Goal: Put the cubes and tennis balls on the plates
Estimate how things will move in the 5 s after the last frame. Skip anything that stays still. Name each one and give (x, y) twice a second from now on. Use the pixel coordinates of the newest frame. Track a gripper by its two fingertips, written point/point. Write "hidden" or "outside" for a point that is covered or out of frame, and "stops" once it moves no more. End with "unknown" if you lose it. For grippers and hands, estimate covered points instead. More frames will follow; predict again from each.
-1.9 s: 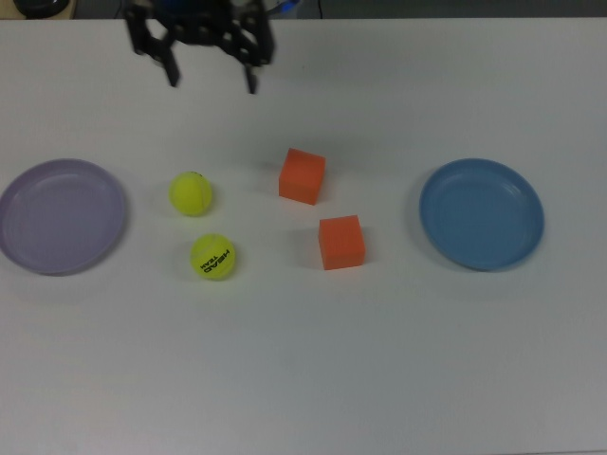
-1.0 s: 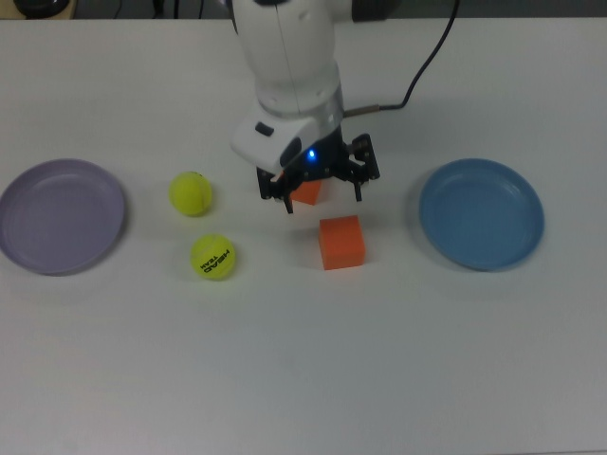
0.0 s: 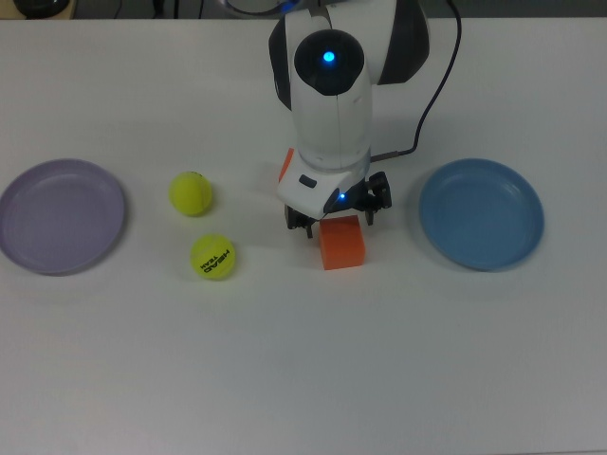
orange cube: (341, 243) (341, 243) (361, 244) (456, 201) (478, 192) (473, 202) (469, 210) stops
gripper: (313, 235)/(368, 223) (315, 246)/(368, 235) (346, 242)/(383, 235) (438, 201)/(475, 192) (465, 190)/(501, 181) (456, 189)/(511, 180) (387, 155)/(451, 158) (300, 117)/(359, 130) (270, 130)/(324, 143) (272, 154)/(324, 166) (278, 165)/(330, 175)

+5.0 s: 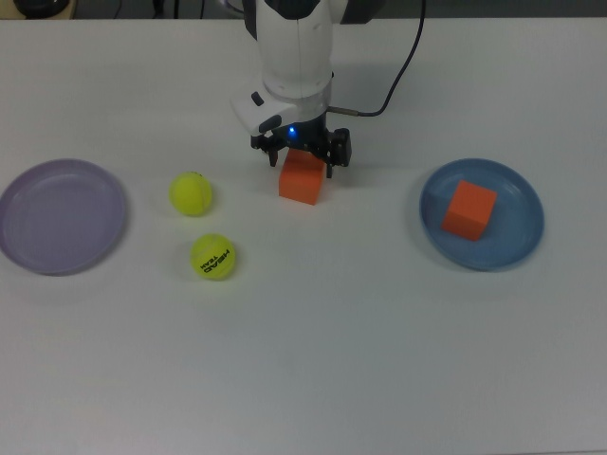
orange cube: (303, 176) (302, 177) (321, 181) (404, 170) (465, 169) (473, 179) (472, 182) stops
gripper: (278, 164)/(330, 175) (282, 172)/(326, 181) (298, 179)/(334, 185) (394, 168)/(437, 167) (444, 171)/(486, 167) (454, 178)/(496, 174) (449, 185)/(496, 181) (454, 177)/(519, 173) (367, 137)/(434, 142) (240, 132)/(302, 140) (188, 147)/(246, 153)

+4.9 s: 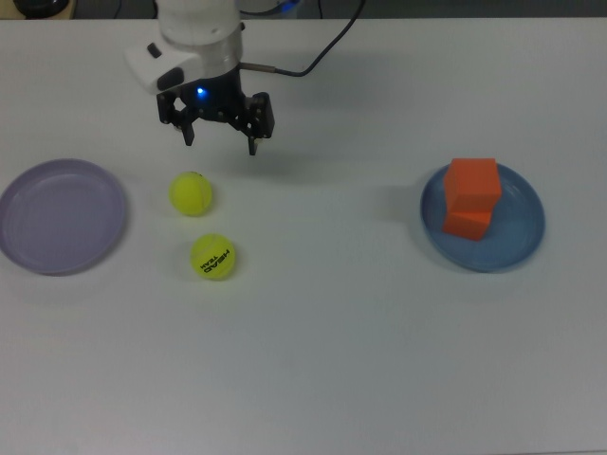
plain yellow tennis ball: (191, 193) (191, 193) (187, 193) (168, 193) (99, 184) (68, 199) (67, 212) stops
gripper: (193, 143)/(251, 152) (160, 166)/(214, 173) (163, 186)/(215, 193) (158, 189)/(194, 196) (80, 177)/(117, 188) (52, 195)/(86, 208) (41, 196)/(91, 214) (125, 217)/(179, 224) (174, 232)/(227, 237) (186, 251)/(229, 256) (206, 259)/(241, 263)

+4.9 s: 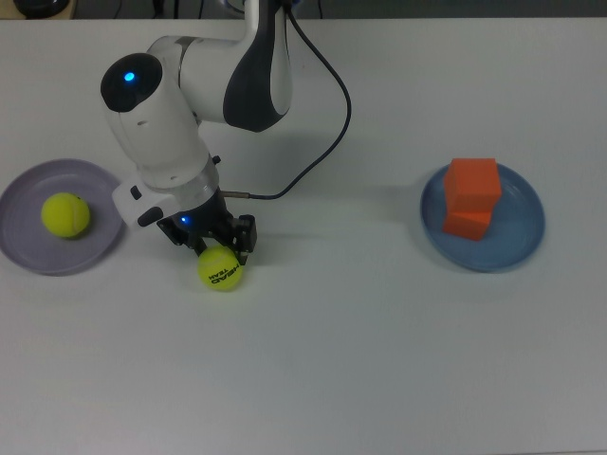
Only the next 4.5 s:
yellow tennis ball with black logo: (220, 268) (143, 250) (23, 208) (14, 204) (21, 218) (18, 223) stops
gripper: (208, 259)/(243, 262) (126, 237)/(161, 246) (20, 196)/(50, 211) (12, 194)/(42, 209) (31, 191)/(78, 208) (83, 123)/(143, 132) (146, 86)/(214, 92) (145, 65)/(214, 70) (149, 51)/(218, 55) (164, 58)/(233, 61)

